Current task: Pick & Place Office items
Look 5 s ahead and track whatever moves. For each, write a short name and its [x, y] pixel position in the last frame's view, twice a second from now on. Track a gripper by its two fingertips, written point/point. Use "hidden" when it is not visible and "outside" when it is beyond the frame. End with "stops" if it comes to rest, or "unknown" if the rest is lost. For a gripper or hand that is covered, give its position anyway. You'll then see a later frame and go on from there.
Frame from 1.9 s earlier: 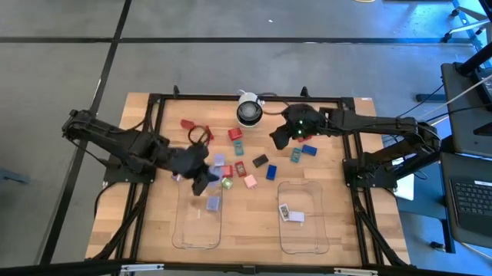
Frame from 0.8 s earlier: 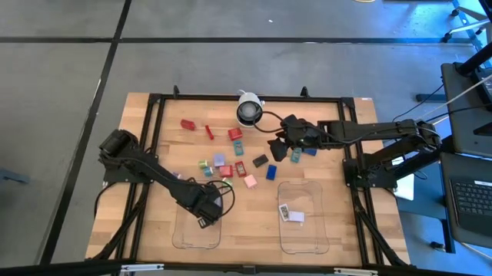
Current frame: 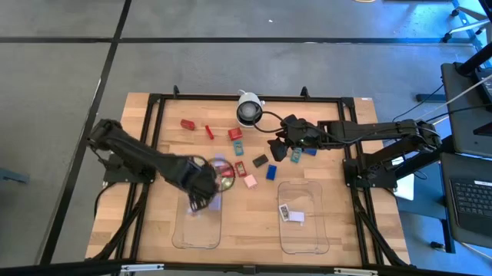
red charger: [188, 124] hidden [188, 124] [188, 124] [188, 124] [188, 124] [188, 124] [202, 115] [219, 110] [228, 120] [226, 142]
robot's left gripper: [197, 180]/[200, 188] [196, 128]/[204, 133] [193, 117]/[197, 127] [189, 115]/[189, 124] [187, 119]/[187, 127] [188, 121]/[187, 129] [185, 126]/[185, 131] [192, 121]/[193, 125] [221, 103]/[223, 107] [233, 115]/[235, 119] [230, 138]/[232, 143]
robot's right gripper: [268, 142]/[276, 135] [268, 142]/[276, 135] [269, 143]/[276, 133] [270, 136]/[277, 126] [271, 130]/[279, 121] stops

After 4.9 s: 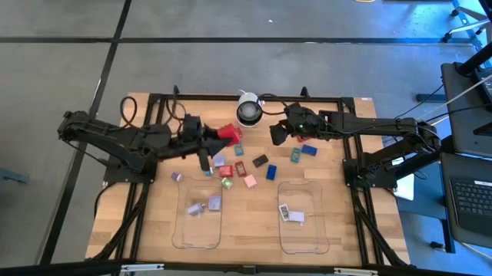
red charger: [228, 135] [219, 169] [210, 202] [206, 215] [204, 218] [203, 221] stops
robot's left gripper: [231, 134]/[233, 139] [222, 170]/[223, 175] [208, 210]/[210, 215] [202, 212]/[204, 217] [198, 218]/[200, 223] [198, 217]/[200, 225] [202, 209]/[203, 218] [192, 174]/[194, 183] [180, 158]/[186, 167] [178, 138]/[188, 146] [169, 146]/[179, 153]

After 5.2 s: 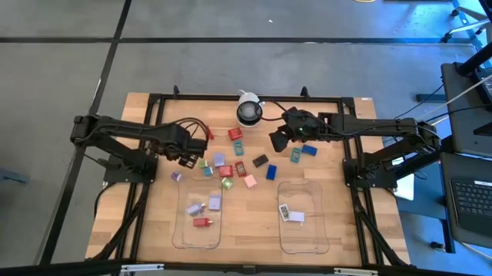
small purple charger: [177, 176] [177, 176] [177, 176] hidden hidden hidden [227, 166] [228, 189] [229, 205] hidden hidden
robot's left gripper: [167, 154]/[179, 160] [167, 167]/[178, 170] [171, 176]/[182, 177] [173, 176]/[182, 177] [175, 171]/[184, 173] [198, 151]/[206, 152] [229, 161]/[231, 167] [228, 191]/[230, 197] [234, 215]/[236, 221] [216, 215]/[222, 222] [195, 217]/[203, 224]

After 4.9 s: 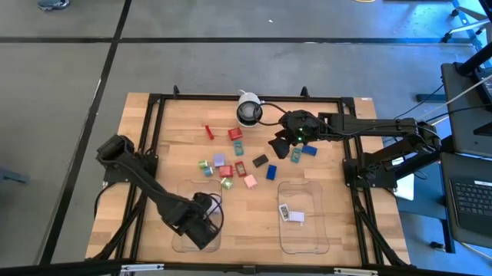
robot's left gripper: [196, 216]/[204, 223] [196, 215]/[203, 222] [198, 210]/[206, 216] [200, 207]/[208, 213] [200, 205]/[210, 213] [212, 181]/[222, 189] [210, 154]/[219, 164] [201, 125]/[209, 136] [200, 115]/[209, 124] stops
robot's right gripper: [269, 143]/[275, 135] [269, 142]/[276, 135] [269, 142]/[276, 135] [269, 143]/[275, 135] [269, 143]/[275, 135] [274, 149]/[280, 141] [300, 143]/[309, 136] [303, 153]/[313, 144] [306, 155]/[315, 145] stops

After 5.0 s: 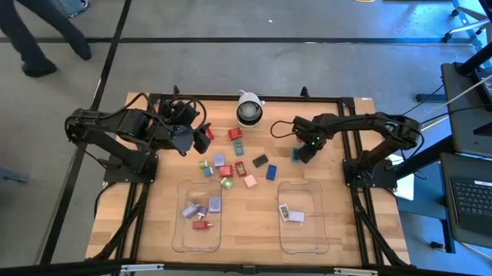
blue eraser: hidden [304, 134] [294, 130] [291, 152] [296, 198] [296, 209] [293, 208] [290, 215] [289, 223] stops
robot's left gripper: [200, 114]/[210, 123] [200, 113]/[210, 122] [199, 111]/[209, 120] [200, 112]/[210, 121] [210, 115]/[221, 123] [225, 135]/[234, 142] [228, 144]/[236, 153] [227, 145]/[236, 155] [226, 141]/[234, 151] [217, 127]/[225, 139] [216, 124]/[223, 137]
robot's right gripper: [309, 153]/[314, 149] [302, 141]/[308, 138] [284, 126]/[287, 122] [286, 156]/[283, 149] [303, 214]/[301, 209] [294, 214]/[296, 208] [294, 214]/[298, 208] [291, 217]/[296, 209] [285, 186]/[289, 175] [297, 145]/[307, 137] [302, 140]/[310, 130]

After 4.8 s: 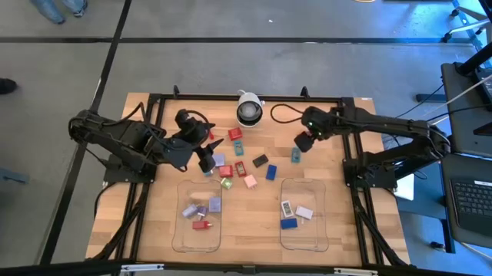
red eraser: [304, 136] [304, 136] [304, 136] [304, 136] [304, 136] [304, 136] hidden hidden [282, 99] [282, 133] [291, 178]
robot's left gripper: [216, 126]/[223, 138] [215, 120]/[223, 132] [213, 111]/[223, 121] [213, 109]/[223, 120] [214, 111]/[223, 122] stops
robot's right gripper: [301, 139]/[311, 131] [303, 142]/[309, 131] [307, 140]/[306, 128] [304, 140]/[303, 128] [303, 137]/[304, 129] [302, 135]/[303, 129] [299, 120]/[302, 115] [285, 101]/[289, 96] [280, 102]/[282, 95] [280, 132]/[279, 125] [290, 186]/[286, 180]

